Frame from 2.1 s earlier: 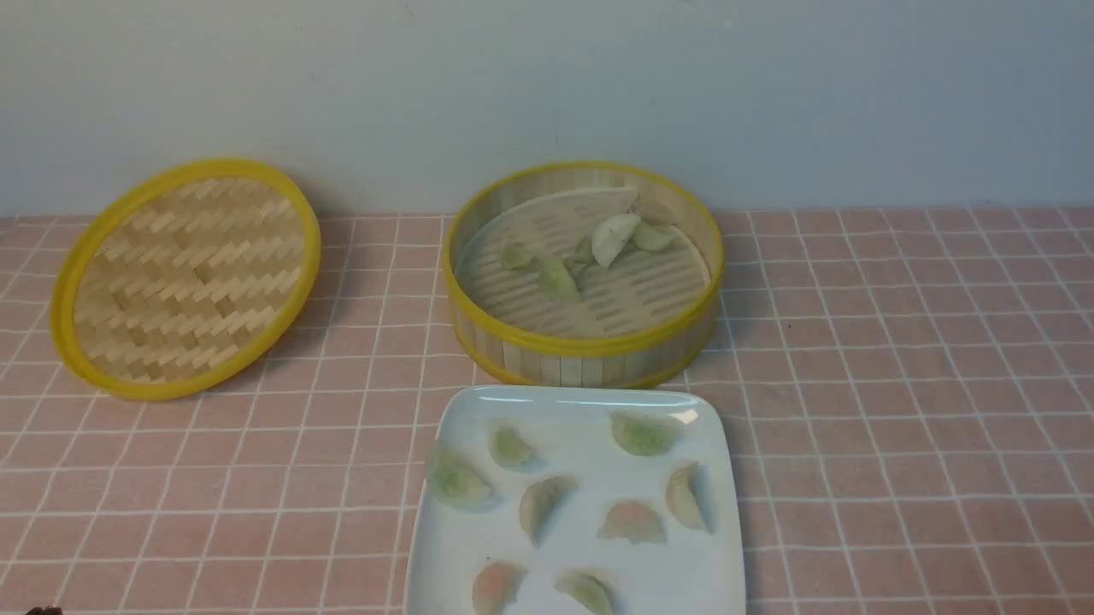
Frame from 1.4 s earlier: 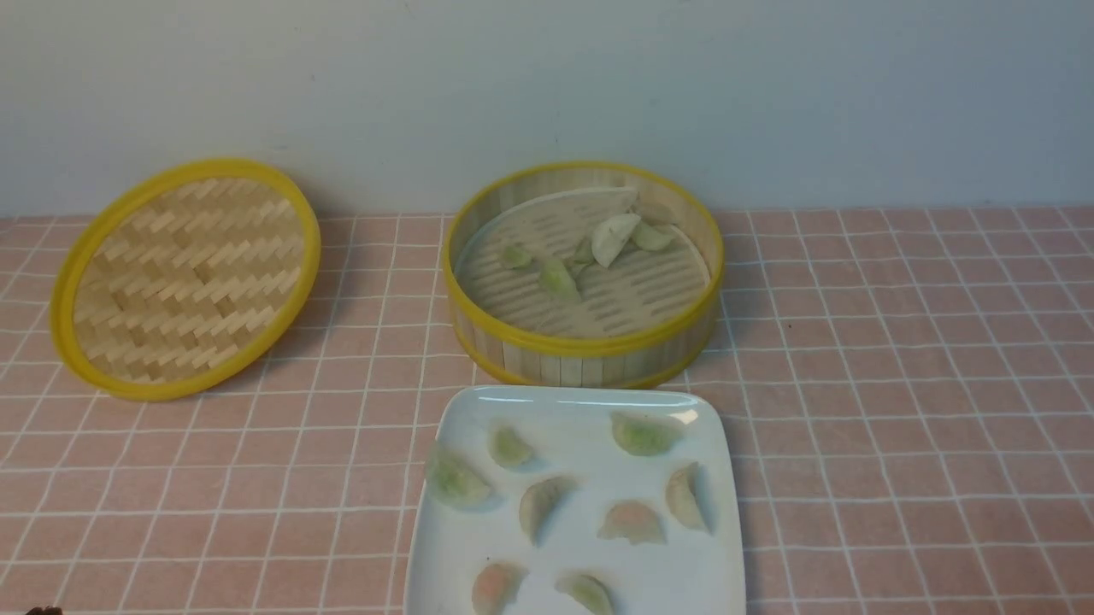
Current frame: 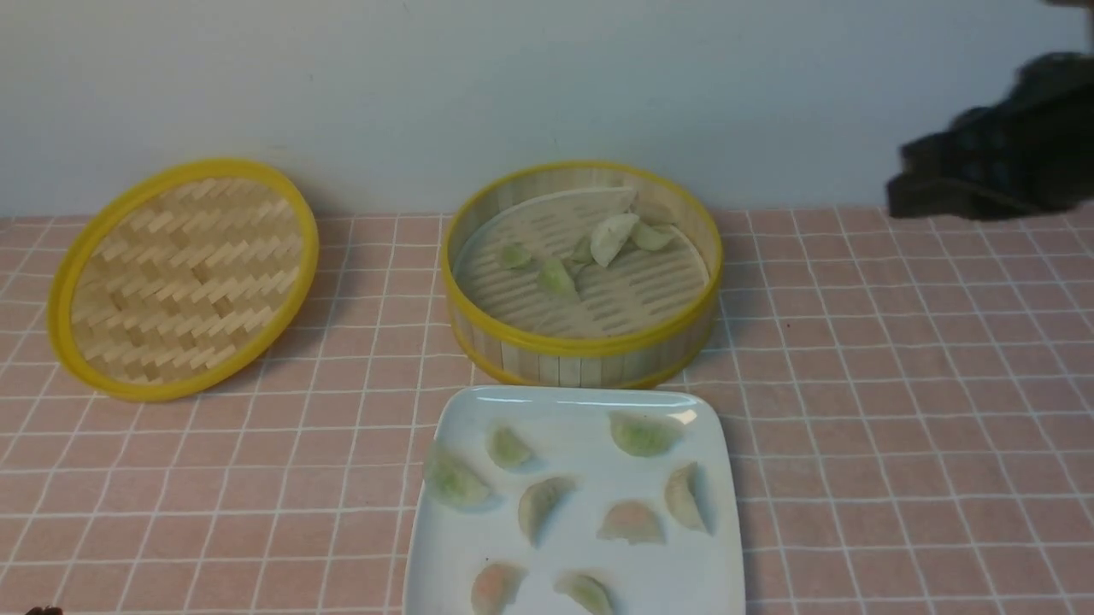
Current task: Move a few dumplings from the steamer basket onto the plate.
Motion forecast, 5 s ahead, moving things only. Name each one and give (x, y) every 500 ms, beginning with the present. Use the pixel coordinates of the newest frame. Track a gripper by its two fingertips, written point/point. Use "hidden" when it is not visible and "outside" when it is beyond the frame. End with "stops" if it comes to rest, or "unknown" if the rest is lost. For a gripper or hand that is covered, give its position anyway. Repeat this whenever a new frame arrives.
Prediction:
long green dumpling: (557, 277) (557, 277) (557, 277) hidden hidden (582, 287) (591, 479) (590, 510) stops
pale green dumpling: (651, 236) (651, 236) (651, 236) (651, 236) (651, 236) (651, 236) hidden (651, 236) hidden hidden (646, 260)
robot's right gripper: (904, 201)/(904, 201) (641, 228)/(641, 228) (565, 238)/(582, 232) (555, 300)/(596, 285) (565, 251)/(579, 245) (597, 324)/(614, 316) (595, 465)/(630, 441) (618, 174)/(663, 152) (626, 240)/(659, 213) (652, 245)/(664, 234) (647, 194)/(647, 194)

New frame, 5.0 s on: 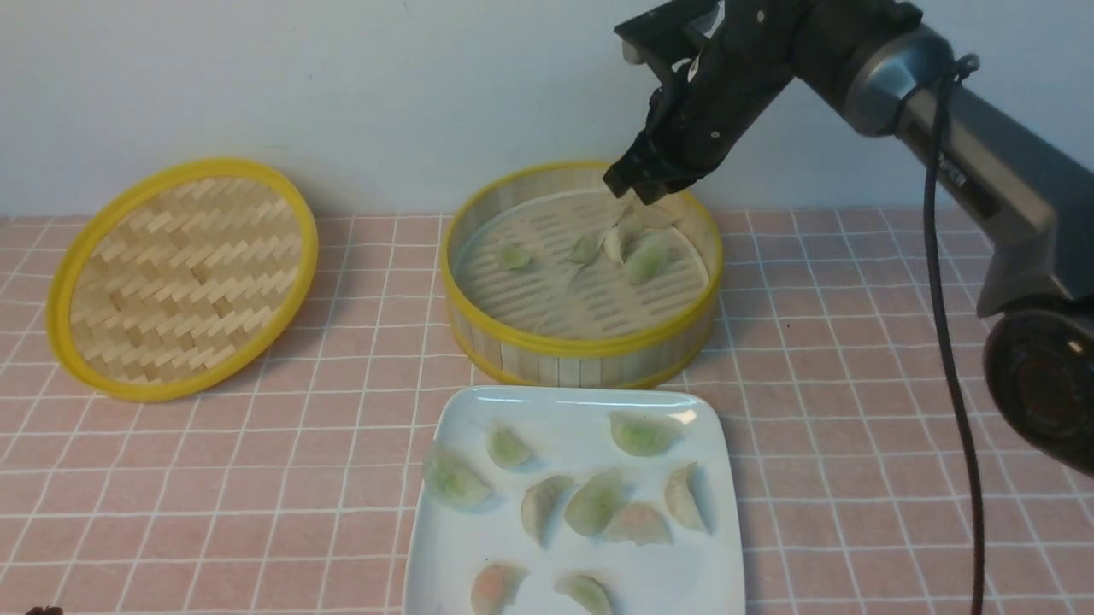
white dumpling: (615, 243) (621, 239) hidden hidden (608, 172) (599, 248) (595, 284) stops
pale green dumpling: (646, 260) (651, 261) (656, 261) (660, 261) hidden (634, 270) (627, 265) hidden hidden hidden (646, 474)
robot's right gripper: (647, 194)/(647, 194) (642, 235)/(662, 225) (623, 249)/(677, 230) (643, 256)/(673, 245) (629, 195)/(661, 183) (638, 252)/(639, 252) (638, 244)/(652, 237) (626, 277)/(652, 263) (632, 221)/(657, 208) (673, 325)/(703, 312) (640, 480)/(675, 453)

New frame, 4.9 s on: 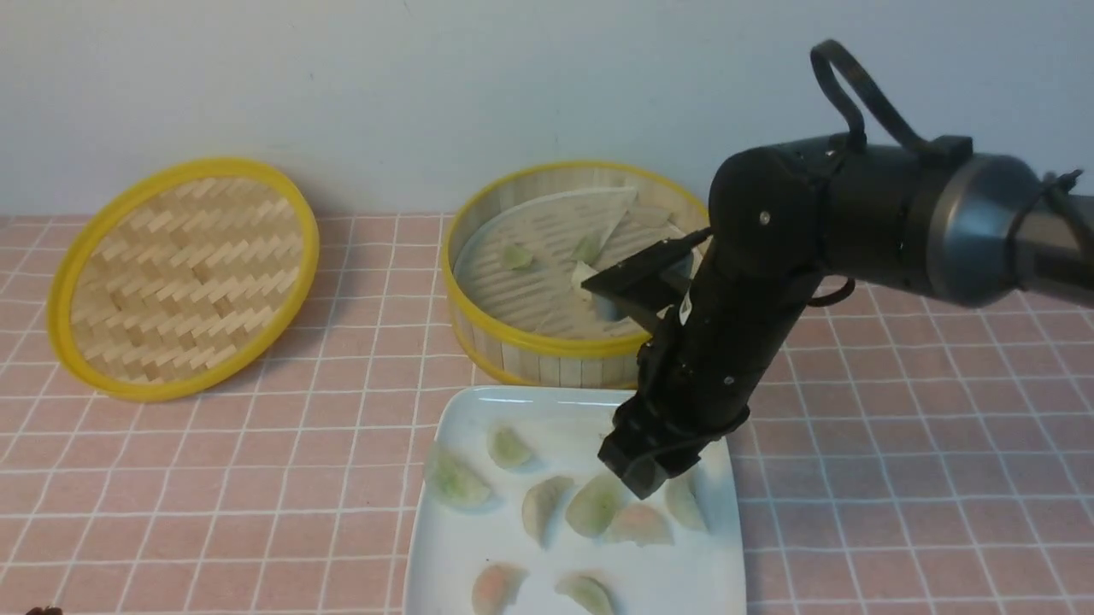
white dumpling: (595, 284) hidden hidden (569, 253) hidden (564, 451) stops
robot's right gripper: (642, 482)/(669, 460) (574, 284)/(624, 248) (581, 280)/(622, 252) (577, 256)/(593, 247) (633, 349)/(654, 341) (563, 450)/(615, 423) (707, 288)/(709, 287) outside outside outside outside

